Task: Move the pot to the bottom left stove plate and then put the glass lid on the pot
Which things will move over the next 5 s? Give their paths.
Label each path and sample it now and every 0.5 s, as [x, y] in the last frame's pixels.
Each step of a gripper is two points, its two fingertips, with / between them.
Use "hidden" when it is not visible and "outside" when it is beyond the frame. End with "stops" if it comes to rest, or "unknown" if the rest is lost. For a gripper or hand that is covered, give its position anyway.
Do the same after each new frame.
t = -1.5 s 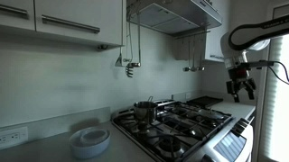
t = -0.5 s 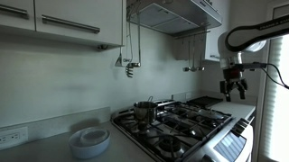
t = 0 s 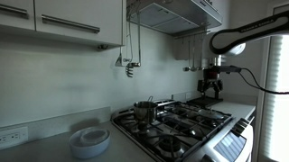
steel pot: [146, 112] [146, 112] [146, 112] [146, 112] [146, 112] [146, 112] [146, 112] [146, 112] [147, 113] [149, 114] [152, 115]
gripper: [216, 98]/[204, 99] [195, 100]/[182, 100] [181, 104]/[168, 102] [180, 103]/[166, 102] [170, 102]/[158, 99] [166, 107]/[154, 103] [162, 109]/[153, 105] [160, 111]/[152, 108] [157, 111]/[155, 110] [157, 112]/[157, 112] [164, 112]/[162, 112]

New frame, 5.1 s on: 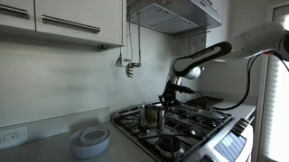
steel pot: [152, 115] [155, 116] [159, 117] [164, 119] [168, 121] [170, 123] stops
gripper: [165, 112]/[164, 112] [167, 112]/[166, 112] [172, 112]/[171, 112] [177, 115]/[176, 115] [181, 117]/[180, 117] [183, 118]/[182, 118] [186, 114]/[179, 113] [195, 105]/[182, 103] [204, 105]/[191, 104] [218, 106]/[205, 107] [217, 108]/[205, 108]

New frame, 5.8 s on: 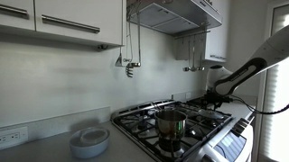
glass lid: [210, 114] [209, 112] [208, 111] [205, 108] [196, 103] [186, 98] [179, 97] [174, 99] [173, 100] [170, 102] [170, 107]
gripper: [213, 110]/[205, 109] [211, 110]/[209, 110] [210, 110]/[208, 110] [207, 104]/[205, 104] [201, 97]/[199, 97] [190, 91]/[189, 91] [179, 91]/[178, 91] [177, 93]/[175, 93] [175, 94]/[174, 94] [171, 95]/[170, 95] [170, 101]/[170, 102]

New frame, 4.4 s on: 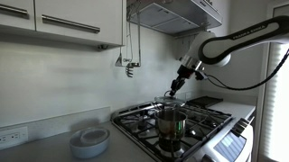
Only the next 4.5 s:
glass lid: [170, 101] [170, 106] [170, 110] [171, 112] stops
gripper: [172, 95]/[171, 95] [170, 100]/[169, 100] [171, 103]/[170, 103] [172, 105]/[171, 106] [172, 106]/[172, 106] [172, 106]/[172, 107] [172, 107]/[171, 108] [172, 104]/[170, 106] [179, 88]/[176, 90] [185, 76]/[182, 77]

